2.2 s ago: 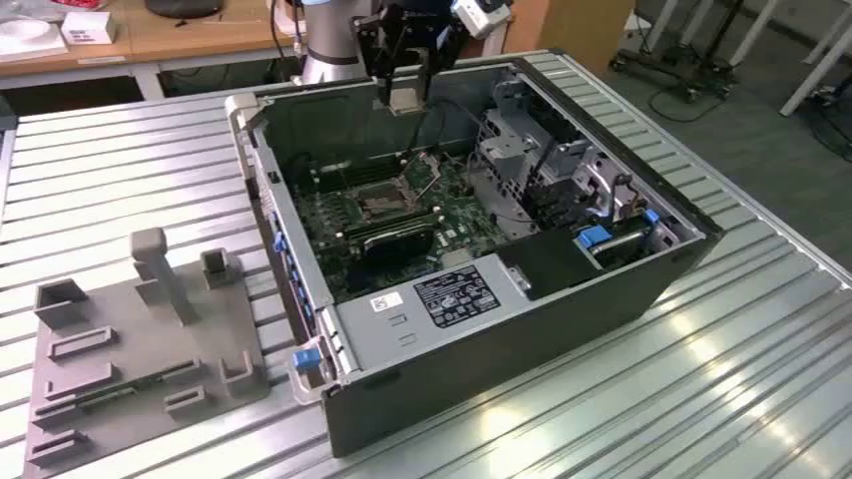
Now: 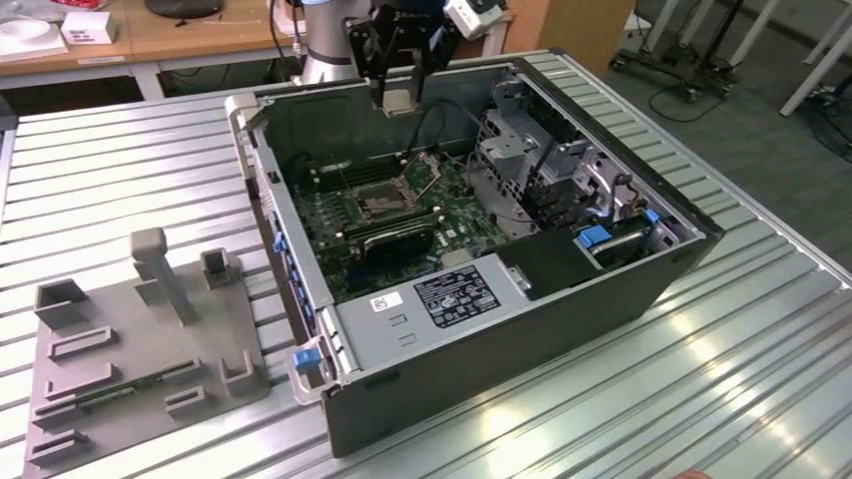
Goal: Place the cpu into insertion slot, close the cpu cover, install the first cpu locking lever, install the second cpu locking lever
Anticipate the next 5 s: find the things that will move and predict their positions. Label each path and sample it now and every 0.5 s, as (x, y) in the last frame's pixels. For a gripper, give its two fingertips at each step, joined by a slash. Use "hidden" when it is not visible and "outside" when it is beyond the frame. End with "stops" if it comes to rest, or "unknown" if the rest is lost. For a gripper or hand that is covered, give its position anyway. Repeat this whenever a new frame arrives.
silver square CPU: (397, 102) (397, 102) (397, 102) (395, 106) (393, 110) (390, 114) (390, 115) (389, 118) (388, 123) stops
gripper: (412, 102)/(380, 107) (412, 102)/(380, 107) (411, 102)/(379, 107) (407, 106)/(375, 111) (404, 112)/(372, 117) (404, 114)/(372, 120) (404, 115)/(372, 120) (403, 119)/(372, 124) stops

